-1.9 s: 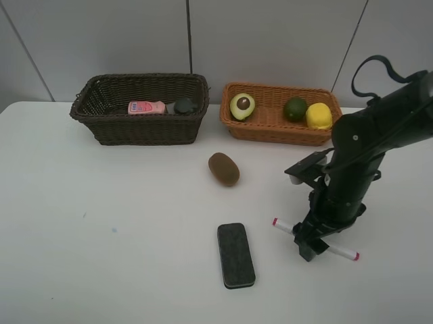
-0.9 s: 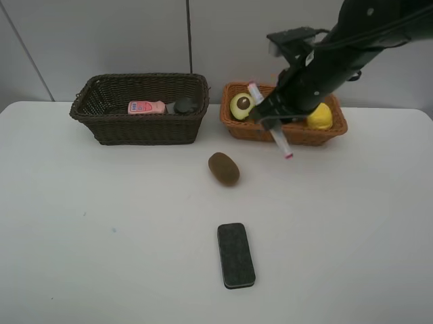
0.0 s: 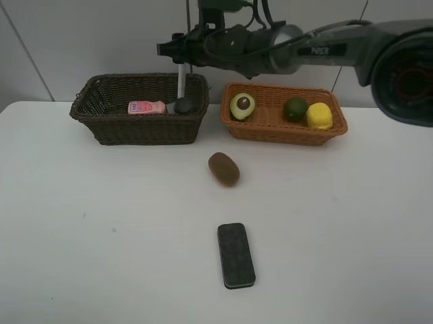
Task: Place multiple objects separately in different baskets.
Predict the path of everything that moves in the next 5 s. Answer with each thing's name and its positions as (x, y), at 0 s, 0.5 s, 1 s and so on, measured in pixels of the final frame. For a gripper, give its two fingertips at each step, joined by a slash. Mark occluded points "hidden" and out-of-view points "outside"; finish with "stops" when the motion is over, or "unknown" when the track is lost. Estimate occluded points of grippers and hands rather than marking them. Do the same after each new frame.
white marker with pink ends: (182, 73) (191, 83) stops
brown kiwi: (224, 169) (224, 169) (224, 169) (224, 169) (224, 169) (224, 169) (226, 165) (229, 161) (270, 96) (265, 105) (271, 107)
black robot gripper: (178, 62)/(186, 61) (166, 72)/(202, 69) (176, 93)/(212, 84) (202, 122)/(238, 107) (209, 148)/(243, 131) (210, 174)/(242, 155) (214, 176)/(242, 159) (218, 173)/(241, 157) (257, 101)/(281, 97) (257, 96)/(291, 92) (268, 113)/(307, 110)

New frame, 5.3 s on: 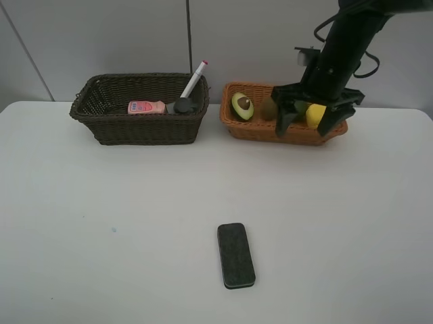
black board eraser: (236, 256) (236, 256) (236, 256) (236, 256) (236, 256) (236, 256) (238, 242) (199, 127) (158, 47) (155, 73) (160, 108)
black robot gripper: (280, 136)/(322, 134) (259, 220)/(312, 214) (233, 272)/(293, 267) (217, 264)/(272, 261) (213, 261)/(264, 258) (213, 259)/(256, 255) (221, 246)/(253, 241) (184, 132)/(215, 129) (144, 55)/(173, 53) (158, 55)/(191, 52) (220, 60)/(261, 57)

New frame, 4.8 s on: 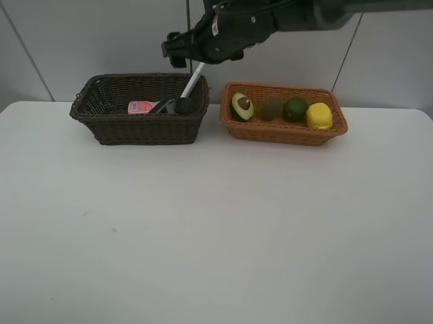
black robot gripper: (177, 66)/(215, 63) (311, 46)/(357, 46) outside outside outside outside outside outside outside outside outside

